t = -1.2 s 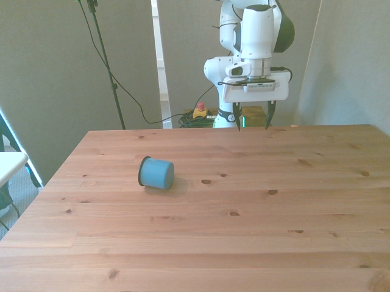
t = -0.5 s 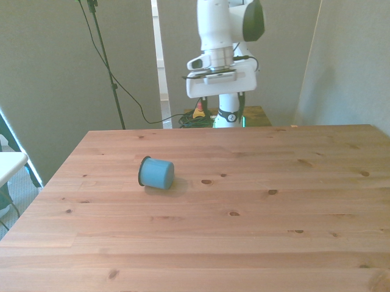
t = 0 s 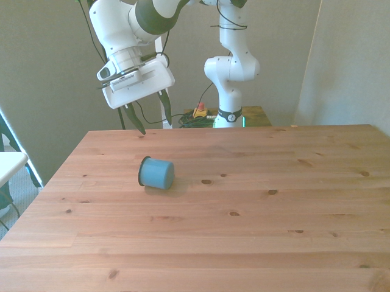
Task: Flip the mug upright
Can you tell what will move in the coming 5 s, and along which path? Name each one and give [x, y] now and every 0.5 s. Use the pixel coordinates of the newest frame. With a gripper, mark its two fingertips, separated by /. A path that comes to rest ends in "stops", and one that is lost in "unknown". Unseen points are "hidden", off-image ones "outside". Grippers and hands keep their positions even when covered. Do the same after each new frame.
blue enamel mug: [157, 173] [157, 173] [157, 173] [157, 173] [157, 173] [158, 173] [161, 172] [166, 172] [165, 167] [165, 159] [169, 156]
gripper: [151, 126]/[175, 118] [129, 132]/[152, 122] [127, 157]/[146, 144] [144, 166]/[160, 149] [152, 167]/[167, 150] [158, 168]/[172, 151] [161, 164]/[169, 154] [162, 158]/[166, 154] [165, 155]/[165, 155] [168, 137]/[168, 137] [179, 140]/[179, 140]

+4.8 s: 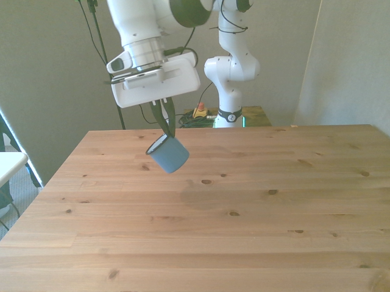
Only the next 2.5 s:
blue enamel mug: [168, 153] [170, 160] [167, 166] [165, 169] [163, 171] [161, 173]
gripper: [173, 134]/[173, 134] [180, 144]/[180, 144] [179, 153]/[179, 153] [178, 162]/[178, 162] [170, 159]/[176, 161] [195, 132]/[211, 133]

